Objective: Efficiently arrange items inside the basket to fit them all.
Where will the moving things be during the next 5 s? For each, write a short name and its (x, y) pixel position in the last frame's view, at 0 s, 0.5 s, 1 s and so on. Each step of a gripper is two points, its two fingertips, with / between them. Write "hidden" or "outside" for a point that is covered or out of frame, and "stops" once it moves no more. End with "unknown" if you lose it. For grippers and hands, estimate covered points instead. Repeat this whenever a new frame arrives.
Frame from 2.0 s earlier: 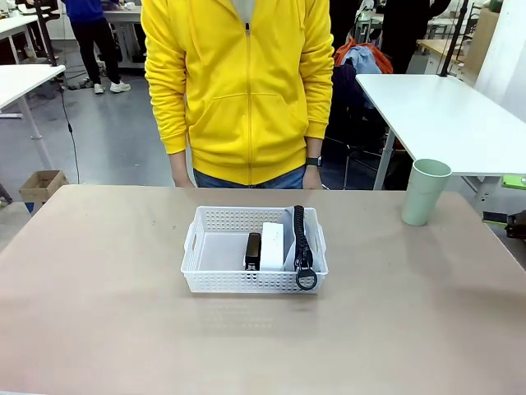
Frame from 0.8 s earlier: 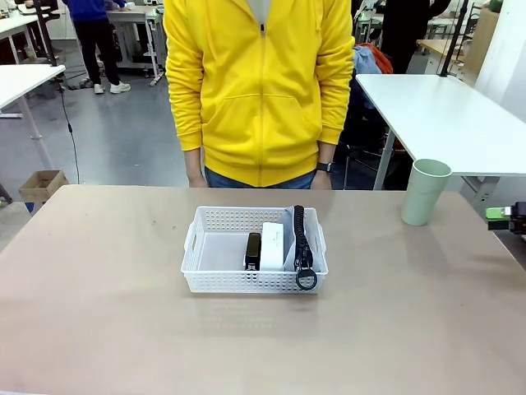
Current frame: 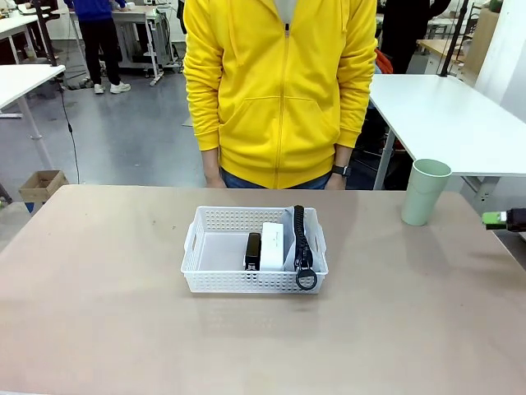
robot's right gripper: (485, 226)/(482, 218) (474, 228)/(463, 240) (469, 228)/(458, 242) (454, 218)/(443, 229) (436, 216)/(426, 229) (425, 207)/(414, 223) (423, 191)/(412, 205) (427, 187)/(419, 197) (426, 185)/(419, 194) (424, 185)/(418, 192) (427, 181)/(426, 183)

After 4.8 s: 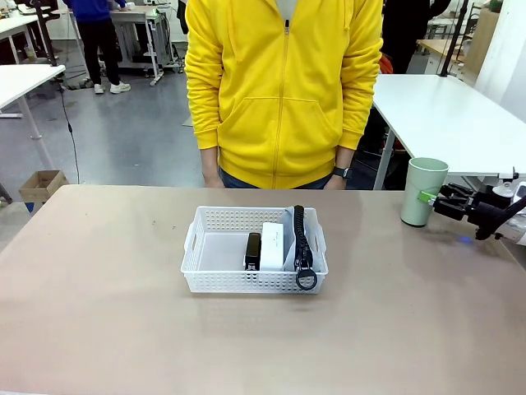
light green plastic cup: (423, 192) (442, 181) (449, 193) (439, 197) (429, 200) (337, 191) (247, 188) (242, 198) (242, 200) (236, 203) (226, 217)
robot's right gripper: (420, 187)/(419, 188) (438, 172)/(439, 180) (444, 182)/(450, 200) (442, 186)/(448, 203) (424, 190)/(431, 208) (344, 151)/(346, 164) (256, 181)/(239, 192) (250, 200)/(228, 210) (250, 199)/(228, 209) (250, 196)/(217, 195) (247, 211)/(211, 205)

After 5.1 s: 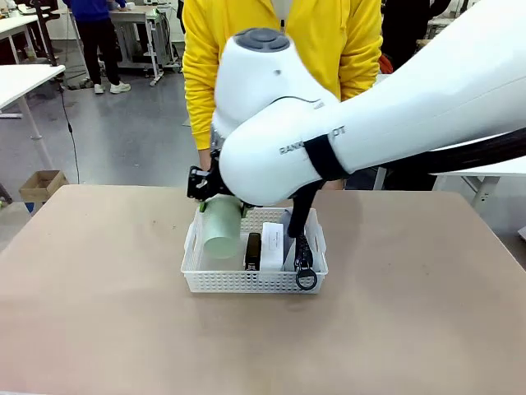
light green plastic cup: (224, 221) (222, 228) (221, 236) (224, 250) (224, 250) (224, 250) (225, 250) stops
robot's right gripper: (241, 215)/(204, 209) (236, 223)/(201, 216) (239, 236)/(204, 230) (240, 249)/(207, 245) (241, 248)/(205, 242) (242, 250)/(204, 244) (241, 243)/(203, 237) (282, 221)/(239, 212) (369, 225)/(354, 193) (470, 244)/(505, 218) (462, 270)/(496, 250)

